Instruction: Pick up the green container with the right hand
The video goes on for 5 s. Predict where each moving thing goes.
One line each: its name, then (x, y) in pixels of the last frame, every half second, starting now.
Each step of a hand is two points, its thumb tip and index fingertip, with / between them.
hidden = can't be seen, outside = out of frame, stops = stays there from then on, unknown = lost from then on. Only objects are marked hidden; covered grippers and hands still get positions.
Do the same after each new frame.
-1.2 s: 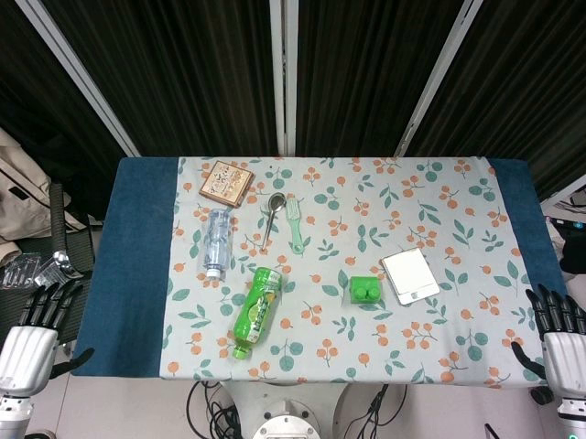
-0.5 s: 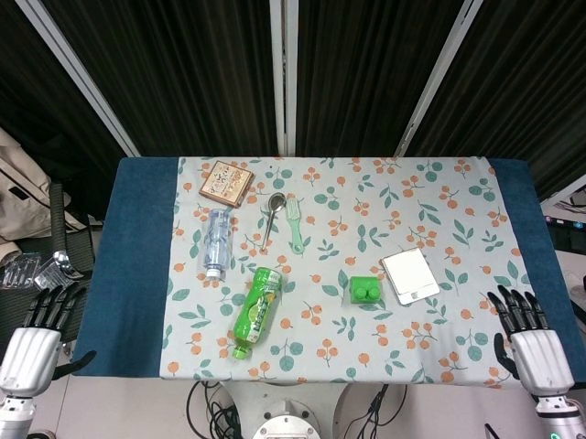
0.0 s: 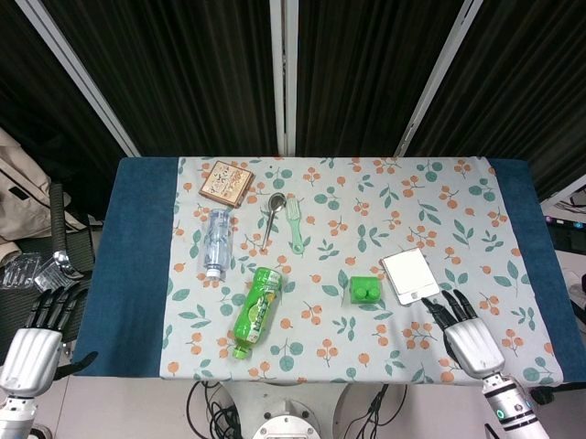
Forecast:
green toy block: (364, 290) (364, 290) (364, 290) (364, 290) (364, 290) (364, 290) (364, 290) (364, 288) (389, 273) (409, 266) (415, 270)
left robot hand: (97, 353)/(87, 290) (97, 353)/(87, 290) (97, 355)/(88, 292) (96, 355)/(86, 292) (95, 354)/(85, 291) (92, 355)/(81, 292) (87, 356)/(74, 293) (85, 356)/(71, 293) (87, 356)/(74, 292) stops
right robot hand: (446, 332)/(423, 299) (423, 324)/(399, 292) (415, 321)/(393, 290) (415, 322)/(393, 291) (411, 314)/(390, 282) (398, 313)/(376, 271) (374, 311)/(350, 263) (362, 302)/(345, 264) (387, 286)/(376, 252) (406, 280)/(399, 244) (412, 284)/(406, 248)

